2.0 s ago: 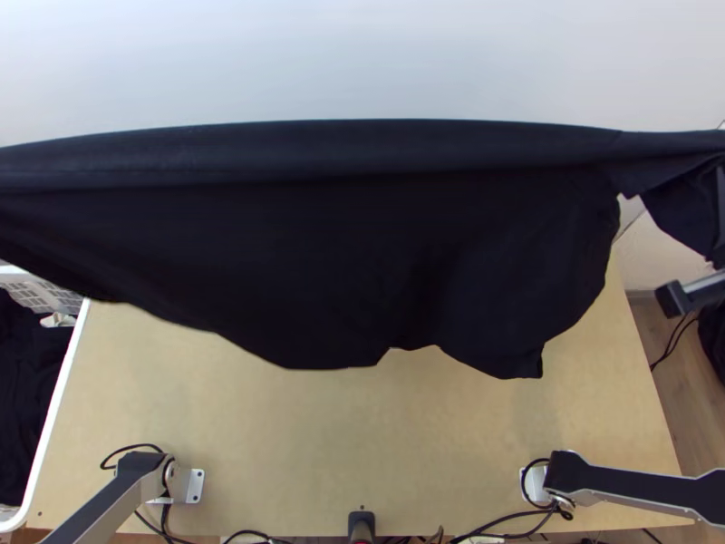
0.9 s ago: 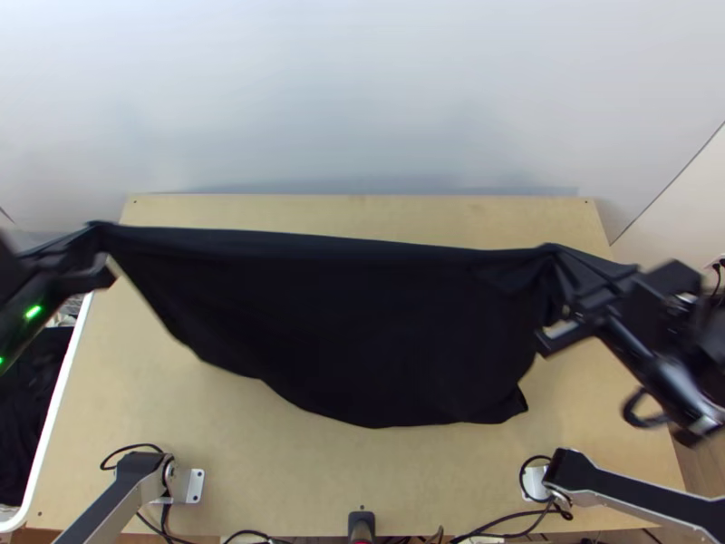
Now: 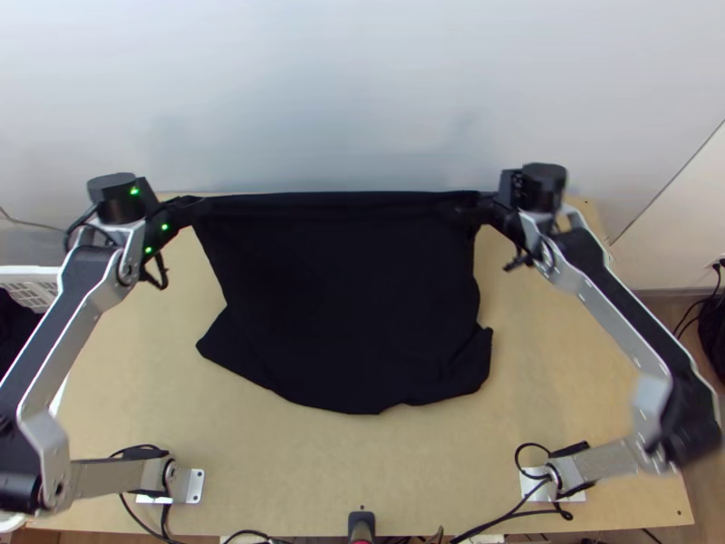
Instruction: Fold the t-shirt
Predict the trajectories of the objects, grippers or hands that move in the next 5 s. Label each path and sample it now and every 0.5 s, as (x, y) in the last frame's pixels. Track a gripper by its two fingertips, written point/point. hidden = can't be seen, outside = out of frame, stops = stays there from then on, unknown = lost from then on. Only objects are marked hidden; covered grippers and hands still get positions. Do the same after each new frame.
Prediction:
robot's left gripper: (185, 201)/(186, 201) (195, 193)/(196, 193) (201, 196)/(219, 189) (191, 230)/(213, 222) (178, 300)/(200, 293) (185, 325)/(203, 319) (192, 335)/(201, 333) (197, 345)/(197, 345) (191, 340)/(193, 340) (186, 339)/(199, 336) (188, 348)/(203, 344)
robot's right gripper: (476, 192)/(476, 192) (455, 186)/(455, 186) (437, 192)/(463, 195) (438, 182)/(475, 188) (434, 233)/(475, 234) (433, 292)/(476, 288) (434, 311)/(476, 305) (432, 320)/(474, 313) (429, 327)/(471, 319) stops

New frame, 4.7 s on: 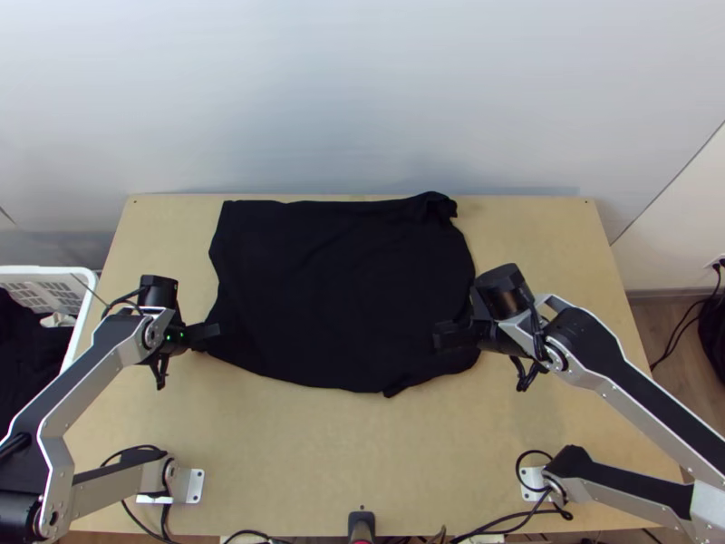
black t-shirt: (342, 294) (342, 294) (342, 294) (342, 293) (342, 290) (341, 288) (340, 289) (344, 307) (349, 333) (352, 346) (355, 349)
robot's left gripper: (186, 345)/(201, 341) (192, 350)/(203, 347) (201, 356)/(203, 355) (199, 349)/(199, 349) (187, 311)/(187, 311) (182, 299)/(182, 299) (178, 304)/(178, 304) (185, 337)/(185, 337) (198, 384)/(198, 384) (185, 370)/(200, 365) (171, 294)/(199, 268)
robot's right gripper: (430, 333)/(471, 324) (430, 334)/(471, 325) (428, 339)/(469, 328) (407, 400)/(443, 381) (383, 408)/(415, 392) (378, 397)/(403, 385) (402, 383)/(402, 383) (429, 418)/(430, 417) (444, 473)/(445, 473) (433, 479)/(456, 445) (409, 339)/(444, 331)

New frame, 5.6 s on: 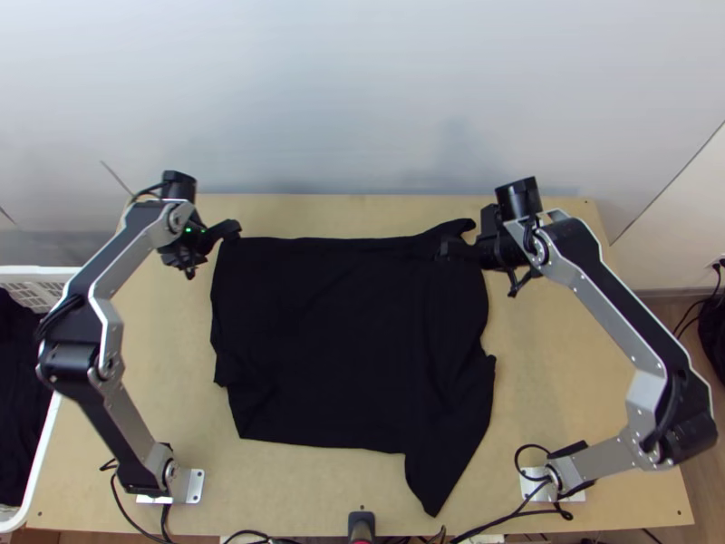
black t-shirt: (355, 349) (355, 349) (355, 349) (355, 348) (353, 346) (349, 341) (347, 339) (346, 337) (341, 325) (337, 317) (338, 327)
robot's left gripper: (205, 260)/(236, 245) (213, 251)/(243, 241) (234, 246)/(235, 245) (228, 241)/(228, 241) (225, 238)/(225, 238) (218, 223)/(218, 223) (219, 230)/(219, 230) (219, 233)/(219, 233) (210, 209)/(210, 209) (208, 217)/(208, 217) (192, 243)/(192, 243)
robot's right gripper: (432, 257)/(470, 261) (440, 243)/(477, 249) (440, 234)/(476, 241) (437, 224)/(469, 232) (441, 215)/(443, 215) (445, 205)/(445, 205) (427, 209)/(457, 217) (435, 210)/(437, 211) (443, 180)/(443, 180) (448, 194)/(449, 194) (455, 233)/(455, 233)

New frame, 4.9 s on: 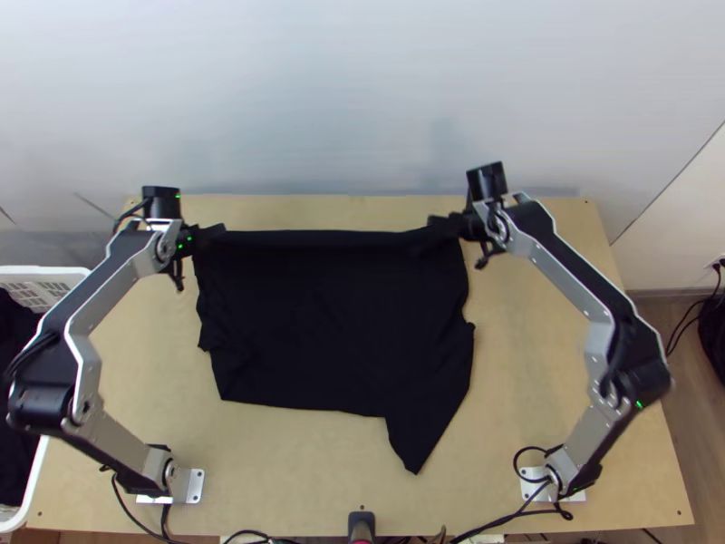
black t-shirt: (338, 324) (339, 338) (340, 344) stops
robot's left gripper: (195, 239)/(195, 239) (189, 269)/(189, 269) (190, 299)/(190, 299) (192, 311)/(195, 311) (173, 325)/(206, 315) (214, 343)/(249, 338) (217, 356)/(254, 356) (230, 357)/(261, 358) (239, 357)/(240, 357) (202, 351)/(202, 351) (178, 358)/(178, 358)
robot's right gripper: (453, 226)/(453, 226) (460, 270)/(460, 270) (460, 314)/(460, 314) (455, 331)/(467, 331) (449, 322)/(488, 326) (453, 319)/(492, 324) (454, 323)/(494, 327) (452, 326)/(491, 330) (446, 328)/(484, 335) (435, 345)/(473, 346) (413, 408)/(448, 391)

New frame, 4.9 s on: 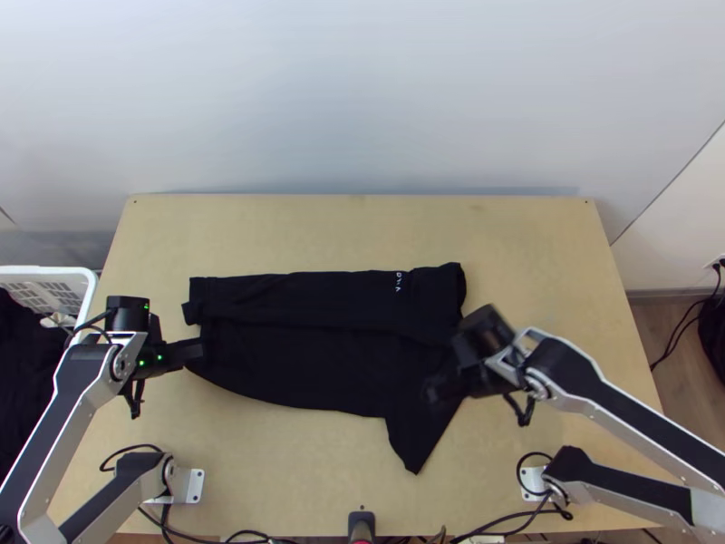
black t-shirt: (336, 345) (336, 345) (336, 345) (336, 342) (336, 338) (335, 335) (334, 325) (333, 315) (333, 305) (332, 298) (332, 298)
robot's left gripper: (179, 358)/(179, 358) (174, 356)/(174, 356) (175, 354)/(175, 354) (175, 354)/(175, 354) (171, 352)/(171, 352) (173, 343)/(173, 343) (191, 362)/(191, 362) (175, 318)/(175, 318) (182, 278)/(182, 278) (191, 268)/(191, 268) (189, 279)/(214, 267)
robot's right gripper: (417, 394)/(454, 382) (402, 449)/(430, 417) (403, 474)/(424, 434) (403, 471)/(419, 436) (403, 447)/(403, 446) (408, 393)/(408, 392) (430, 345)/(430, 345) (446, 307)/(446, 307) (442, 260)/(442, 260) (438, 254)/(438, 254) (424, 246)/(455, 246)

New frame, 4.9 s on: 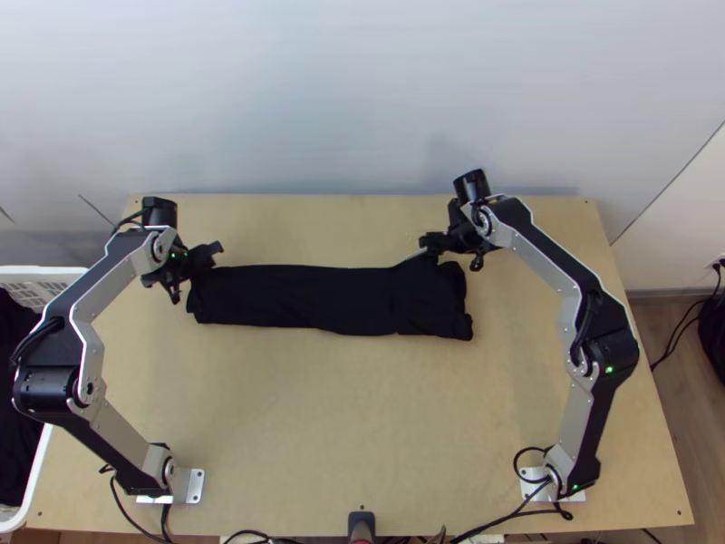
black t-shirt: (332, 298) (332, 298) (333, 298) (334, 298) (336, 297) (339, 290) (344, 284) (351, 283) (376, 289) (393, 293) (402, 297)
robot's left gripper: (191, 275)/(208, 266) (175, 293)/(208, 279) (183, 301)/(217, 289) (194, 308)/(226, 299) (221, 300)/(223, 299) (219, 263)/(221, 263) (236, 240)/(238, 239) (255, 234)/(257, 234) (321, 239)/(323, 239) (391, 258)/(393, 258) (433, 273)/(435, 273)
robot's right gripper: (428, 249)/(452, 248) (407, 231)/(445, 233) (368, 258)/(408, 253) (358, 276)/(397, 267) (348, 295)/(387, 284) (331, 306)/(367, 296) (333, 321)/(368, 312) (345, 288)/(382, 284) (402, 246)/(441, 251) (430, 240)/(469, 250) (443, 242)/(481, 254)

